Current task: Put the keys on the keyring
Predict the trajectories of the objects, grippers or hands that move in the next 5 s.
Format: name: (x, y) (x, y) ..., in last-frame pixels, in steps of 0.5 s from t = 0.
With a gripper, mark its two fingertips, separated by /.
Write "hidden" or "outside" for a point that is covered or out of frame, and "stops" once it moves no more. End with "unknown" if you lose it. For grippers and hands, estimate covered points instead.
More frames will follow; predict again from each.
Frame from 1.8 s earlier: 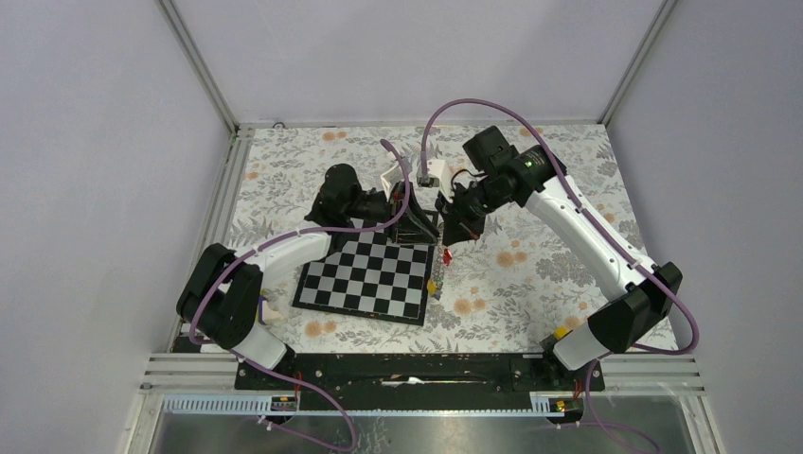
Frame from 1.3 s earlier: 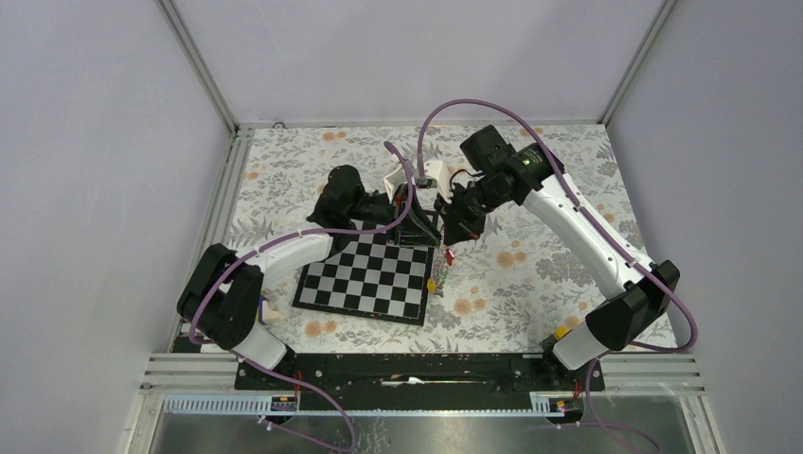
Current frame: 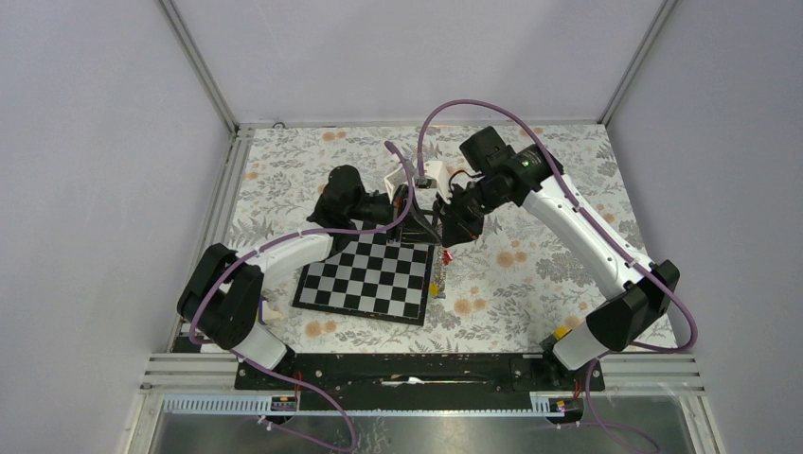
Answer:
robot's right gripper: (443, 245)/(443, 243) (447, 241)/(449, 231) (446, 233)/(448, 224) (442, 242)/(442, 234) (440, 241)/(440, 238) (439, 242)/(439, 241) (438, 244)/(438, 240) (445, 234)/(445, 228) (444, 232)/(445, 226) (440, 238)/(440, 232) (438, 239)/(438, 237)

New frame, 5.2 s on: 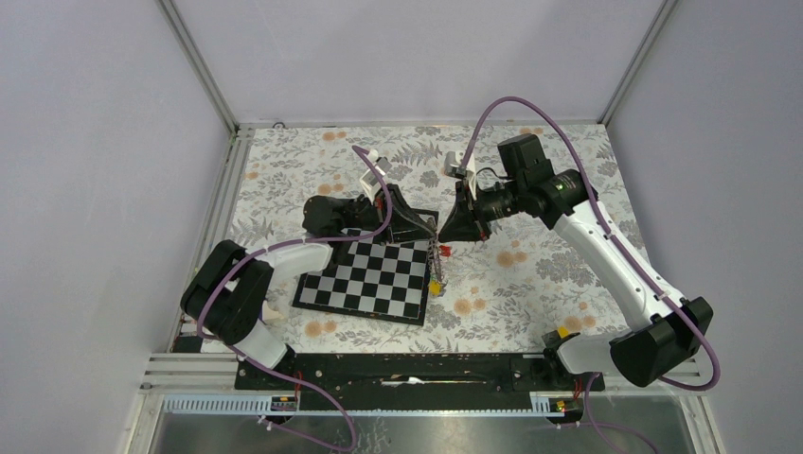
robot's left gripper: (437, 234)/(437, 234) (438, 234)/(437, 236) (441, 232)/(440, 237) (441, 237)/(441, 239) (442, 241)/(442, 241) (440, 242)/(440, 242) (439, 240)/(439, 240) (438, 239)/(438, 239) (437, 240)/(437, 240) (438, 250)/(438, 250) (440, 250)/(440, 250)
robot's right gripper: (438, 238)/(438, 238) (440, 240)/(440, 240) (442, 243)/(442, 243) (443, 244)/(443, 244) (443, 244)/(443, 244) (441, 243)/(443, 236) (445, 252)/(446, 246) (443, 251)/(443, 250) (441, 252)/(441, 252) (441, 257)/(441, 254) (445, 258)/(445, 249)

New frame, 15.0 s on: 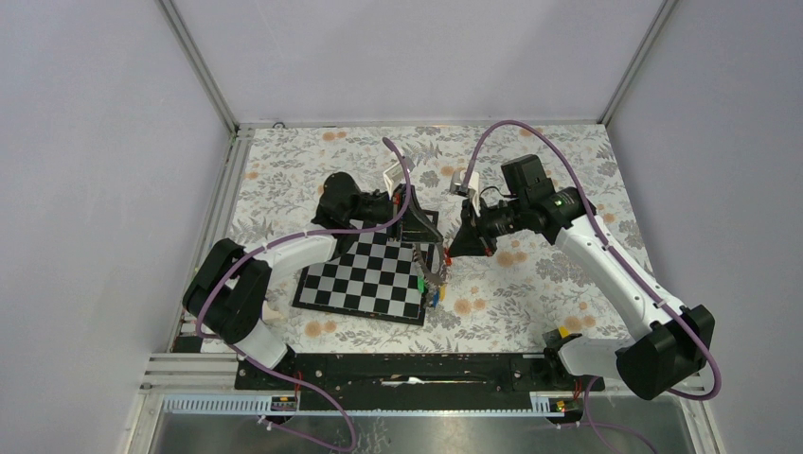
large metal keyring with coloured tags: (432, 267) (435, 260) (435, 261) (441, 264) stops

